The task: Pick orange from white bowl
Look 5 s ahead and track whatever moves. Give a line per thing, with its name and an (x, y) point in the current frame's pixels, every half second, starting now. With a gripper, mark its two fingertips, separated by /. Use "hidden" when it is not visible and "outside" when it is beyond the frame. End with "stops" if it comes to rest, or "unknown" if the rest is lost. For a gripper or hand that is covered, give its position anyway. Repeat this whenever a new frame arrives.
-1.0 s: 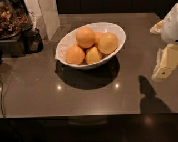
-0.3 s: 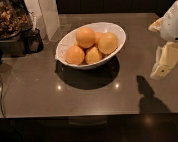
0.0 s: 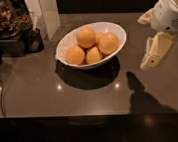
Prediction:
robot gripper: (143, 68)/(138, 21) (130, 60)/(122, 16) (130, 60)/(123, 16) (114, 45)/(104, 6) (107, 40)/(97, 3) (101, 39)/(92, 6) (92, 40)/(84, 10) (89, 41)/(81, 15) (87, 44)/(79, 21) (84, 43)/(77, 26) (83, 42)/(76, 28)

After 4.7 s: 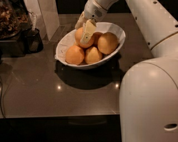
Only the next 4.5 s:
orange: (85, 37) (84, 37) (84, 37) (84, 37) (86, 33) (90, 30) (97, 32) (103, 36) (104, 36) (106, 37)
robot gripper: (83, 42)/(76, 28) (83, 42)/(76, 29) (82, 42)/(77, 29) (82, 42)/(77, 30) (84, 40)/(77, 27) (88, 39)/(81, 20) (95, 43)/(89, 21) (100, 47)/(96, 23) (101, 49)/(97, 22) (102, 51)/(98, 22)

